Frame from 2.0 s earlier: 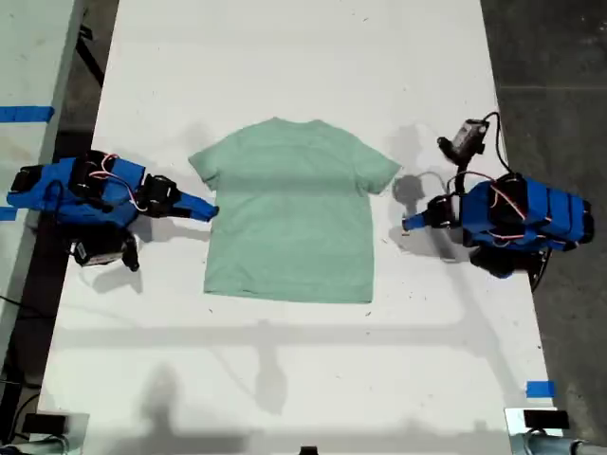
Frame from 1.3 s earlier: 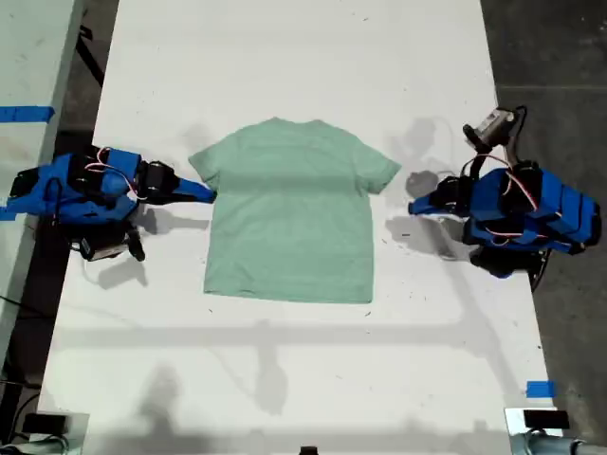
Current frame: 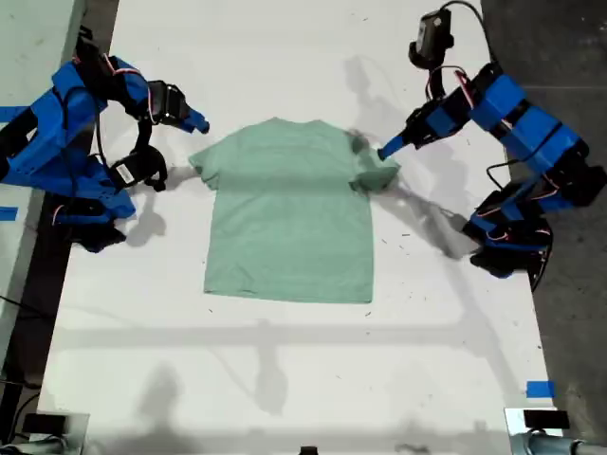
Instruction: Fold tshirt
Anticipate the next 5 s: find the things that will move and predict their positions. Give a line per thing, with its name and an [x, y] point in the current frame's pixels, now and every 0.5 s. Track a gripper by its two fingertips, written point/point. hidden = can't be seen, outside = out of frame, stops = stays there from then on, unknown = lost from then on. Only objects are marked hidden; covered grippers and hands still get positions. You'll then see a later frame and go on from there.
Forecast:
green t-shirt: [293, 209] [298, 206] [303, 204] [313, 202] [321, 202] [315, 203] [313, 204] [313, 204] [313, 204] [306, 198] [294, 189]
robot's left gripper: [195, 129]/[202, 129] [202, 134]/[209, 134] [204, 134]/[211, 134] [205, 134]/[212, 134] [205, 134]/[212, 134] [205, 135]/[212, 135] [206, 136]/[219, 136] [218, 127]/[239, 129] [238, 138]/[260, 141] [236, 137]/[237, 137] [225, 99]/[226, 99]
robot's right gripper: [415, 144]/[390, 152] [405, 165]/[379, 174] [403, 165]/[380, 171] [405, 162]/[404, 163] [413, 146]/[411, 146] [350, 155]/[346, 156] [352, 156]/[333, 163] [375, 156]/[359, 163] [378, 158]/[364, 165] [386, 163]/[373, 169] [393, 163]/[381, 169]

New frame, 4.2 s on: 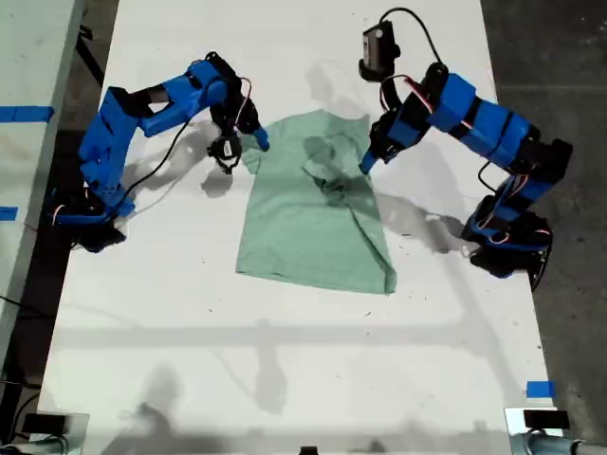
green t-shirt: [313, 204] [301, 194] [290, 185] [283, 179] [283, 179] [283, 179] [283, 179] [283, 179] [287, 178] [299, 185] [295, 186]
robot's left gripper: [240, 142]/[260, 146] [232, 117]/[232, 117] [251, 107]/[251, 107] [300, 116]/[314, 117] [273, 114]/[296, 116] [232, 165]/[247, 168] [234, 185]/[251, 188] stops
robot's right gripper: [383, 160]/[369, 166] [388, 164]/[375, 170] [393, 163]/[380, 169] [392, 168]/[380, 173] [399, 170]/[386, 175] [396, 183]/[376, 193] [373, 198]/[351, 211] [360, 212]/[340, 222] [360, 213]/[359, 214] [377, 208]/[377, 208] [318, 220]/[317, 220]

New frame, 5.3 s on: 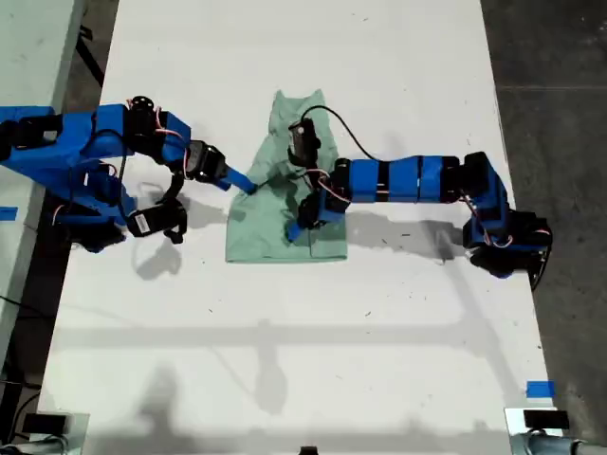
green t-shirt: [290, 185] [290, 185] [290, 185] [280, 186] [274, 188] [281, 185] [281, 185] [281, 185] [281, 185] [282, 182] [284, 191]
robot's left gripper: [232, 189]/[249, 191] [224, 191]/[242, 194] [225, 208]/[244, 211] [222, 212]/[229, 213] [225, 198]/[226, 198] [269, 214]/[281, 218] [243, 198]/[266, 205] [213, 218]/[235, 223] [224, 228]/[245, 233] [234, 226]/[238, 228] [232, 226]/[233, 227]
robot's right gripper: [315, 226]/[295, 235] [350, 204]/[333, 214] [356, 208]/[341, 217] [362, 210]/[349, 218] [362, 211]/[349, 218] [368, 211]/[355, 218] [367, 211]/[354, 218] [343, 225]/[321, 237] [335, 232]/[310, 243] [324, 233]/[308, 239] [329, 228]/[328, 229]

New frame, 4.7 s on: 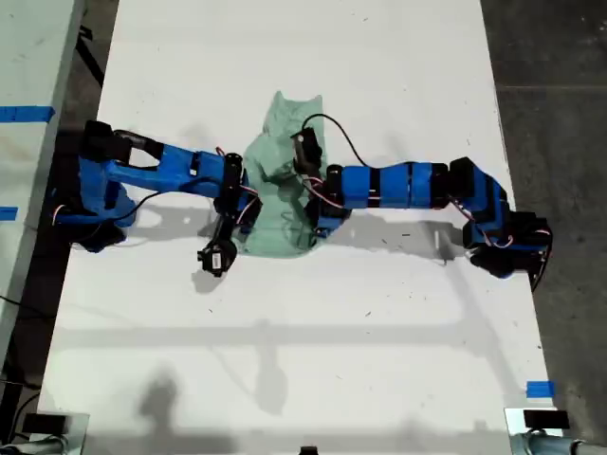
green t-shirt: [284, 180] [284, 198] [287, 205] [287, 169] [282, 150] stops
robot's left gripper: [237, 227]/[238, 227] [233, 234]/[234, 235] [250, 253]/[251, 253] [262, 152]/[262, 152] [243, 105]/[272, 106] [201, 70]/[231, 61] [219, 173]/[219, 173] [212, 199]/[212, 199] stops
robot's right gripper: [324, 232]/[323, 233] [332, 234]/[331, 234] [331, 243]/[330, 244] [318, 162]/[317, 163] [340, 119]/[317, 121] [423, 109]/[408, 108] [423, 190]/[411, 189] [413, 219]/[413, 219] [342, 195]/[342, 195] [307, 189]/[307, 189] [311, 138]/[311, 138]

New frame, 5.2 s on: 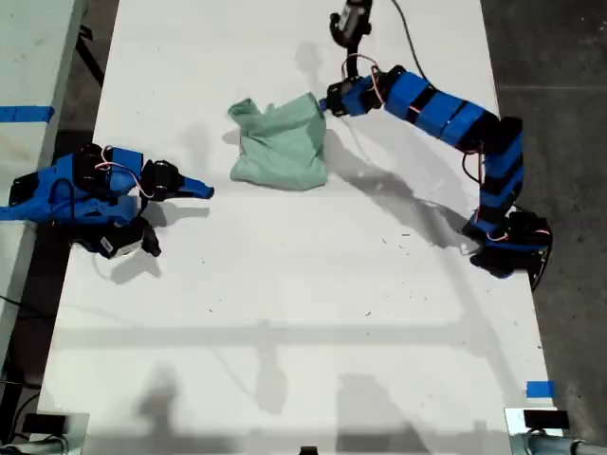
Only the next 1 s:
robot's left gripper: [212, 198]/[212, 198] [212, 198]/[212, 198] [208, 211]/[209, 210]
robot's right gripper: [323, 100]/[323, 100] [383, 96]/[383, 96] [403, 210]/[403, 210]

